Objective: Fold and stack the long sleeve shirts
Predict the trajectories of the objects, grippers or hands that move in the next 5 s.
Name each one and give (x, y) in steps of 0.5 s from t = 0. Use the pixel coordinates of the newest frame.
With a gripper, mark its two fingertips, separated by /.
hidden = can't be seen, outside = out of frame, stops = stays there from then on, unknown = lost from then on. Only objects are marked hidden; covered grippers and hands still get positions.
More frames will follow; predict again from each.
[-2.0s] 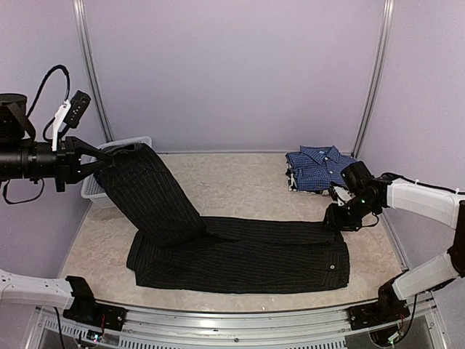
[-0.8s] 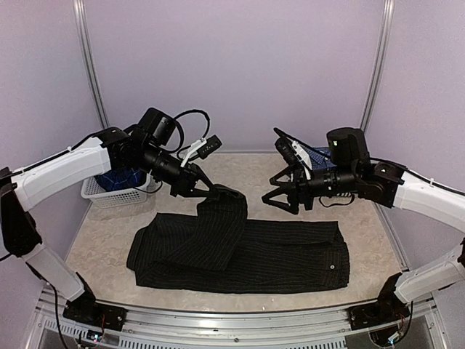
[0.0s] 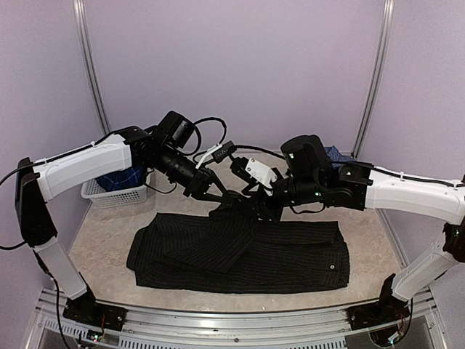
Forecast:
robot's left gripper: (230, 201)/(230, 201) (226, 194)/(230, 201) (193, 156)/(208, 167) (174, 152)/(194, 158) (174, 152)/(194, 157) (175, 154)/(195, 159) (174, 155)/(195, 160) (168, 178)/(191, 182) (198, 228)/(219, 236) (181, 250)/(206, 254) (172, 246)/(197, 245)
robot's right gripper: (237, 208)/(243, 194) (243, 203)/(243, 203) (271, 199)/(271, 199) (293, 213)/(294, 213) (308, 221)/(308, 221) (311, 228)/(311, 228) (313, 235)/(314, 235) (312, 236)/(323, 236) (307, 220)/(321, 220) (284, 237)/(297, 234) (282, 240)/(296, 237)

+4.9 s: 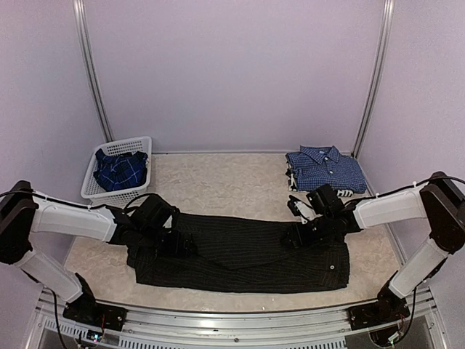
black pinstriped long sleeve shirt: (238, 254) (258, 242) (259, 240) (259, 238) (258, 234) (256, 229) (245, 227) (233, 226) (224, 224) (216, 224) (214, 224)
robot's left gripper: (171, 249)/(196, 249) (198, 218)/(222, 220) (204, 193)/(226, 195) (188, 200)/(211, 203) (186, 216)/(206, 216) (196, 190)/(214, 190) (191, 176)/(211, 175) (183, 167)/(204, 165) (170, 184)/(193, 187) (192, 246)/(208, 268) (207, 268)/(219, 294)
robot's right gripper: (281, 241)/(294, 239) (289, 225)/(304, 222) (299, 224)/(315, 222) (296, 232)/(312, 228) (293, 234)/(309, 230) (298, 236)/(315, 232) (296, 243)/(309, 239) (278, 259)/(289, 254) (232, 275)/(242, 267) (245, 263)/(252, 249) (256, 270)/(263, 255)

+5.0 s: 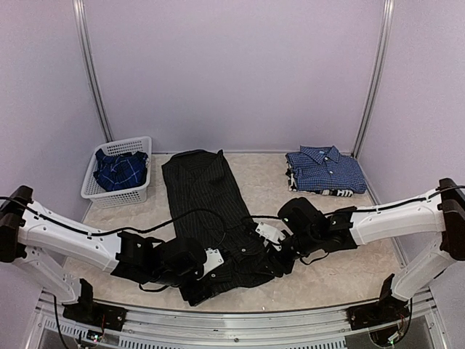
black pinstriped long sleeve shirt: (214, 224) (213, 225) (213, 225) (212, 222) (212, 220) (211, 220) (210, 220) (216, 224) (221, 225) (222, 220) (221, 214)
robot's left gripper: (205, 269)/(217, 294) (204, 273)/(212, 299) (203, 278)/(206, 293) (206, 282)/(206, 282) (198, 274)/(198, 274) (197, 277)/(197, 277) (197, 276)/(197, 276) (199, 279)/(199, 279) (202, 279)/(202, 279) (199, 259)/(199, 259) (199, 223)/(199, 223)
robot's right gripper: (256, 270)/(263, 255) (261, 265)/(269, 251) (263, 260)/(272, 247) (261, 260)/(269, 247) (256, 278)/(263, 258) (258, 286)/(266, 267) (255, 283)/(259, 275) (260, 283)/(260, 283) (261, 288)/(261, 288) (255, 259)/(255, 258) (252, 227)/(253, 227)

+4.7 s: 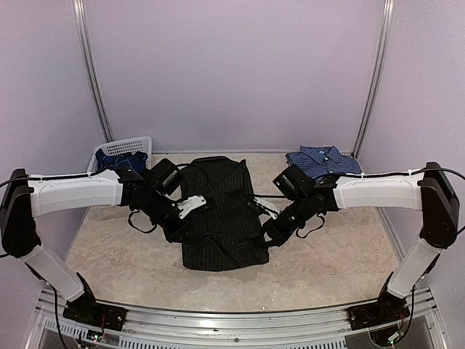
black pinstriped long sleeve shirt: (222, 216) (221, 213) (221, 209) (220, 207) stops
robot's left gripper: (198, 242)/(198, 242) (201, 216)/(201, 216) (192, 214)/(192, 214) (186, 206)/(191, 208) (176, 187)/(196, 193) (210, 214)/(225, 218) (207, 227)/(225, 233) (207, 224)/(228, 233) (208, 220)/(229, 229) stops
robot's right gripper: (256, 246)/(257, 246) (245, 212)/(245, 212) (244, 209)/(246, 209) (244, 195)/(250, 195) (247, 200)/(254, 199) (234, 214)/(240, 214) (243, 214)/(249, 214) (246, 199)/(253, 197) (246, 198)/(253, 195) (248, 207)/(251, 205) (249, 202)/(249, 202)

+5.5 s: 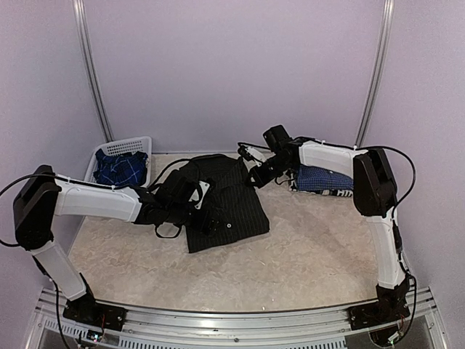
robot's left gripper: (200, 215)/(223, 224) (198, 215)/(221, 225) (185, 206)/(211, 214) (174, 203)/(202, 207) (165, 193)/(193, 195) (165, 191)/(192, 198) (180, 197)/(205, 209) (204, 208)/(224, 229) (211, 217)/(227, 241) (214, 224)/(224, 244) (221, 240)/(223, 242)
robot's right gripper: (247, 184)/(247, 184) (250, 189)/(258, 184) (246, 195)/(255, 189) (242, 225)/(250, 219) (249, 220)/(260, 213) (262, 207)/(281, 195) (277, 195)/(296, 189) (274, 196)/(291, 190) (275, 199)/(291, 193) (273, 203)/(288, 198) (275, 204)/(290, 199)

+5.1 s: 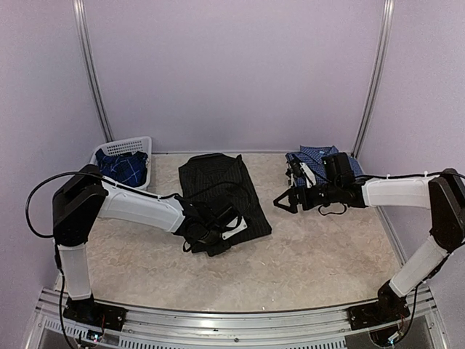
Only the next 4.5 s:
black pinstriped long sleeve shirt: (222, 204) (229, 224) (233, 230) (235, 235) (235, 234) (234, 233) (232, 232) stops
robot's left gripper: (222, 241)/(223, 243) (231, 264)/(231, 265) (243, 253)/(243, 253) (241, 250)/(241, 250) (233, 223)/(233, 223) (217, 209)/(217, 209) (216, 209)/(216, 209) (209, 209)/(214, 203) (191, 203)/(203, 195) (187, 209)/(206, 208)
robot's right gripper: (275, 203)/(291, 198) (289, 213)/(301, 204) (280, 236)/(288, 217) (275, 241)/(283, 218) (272, 225)/(283, 201) (267, 227)/(279, 205) (265, 228)/(277, 205) (263, 233)/(275, 211) (262, 233)/(275, 213) (258, 242)/(271, 223)

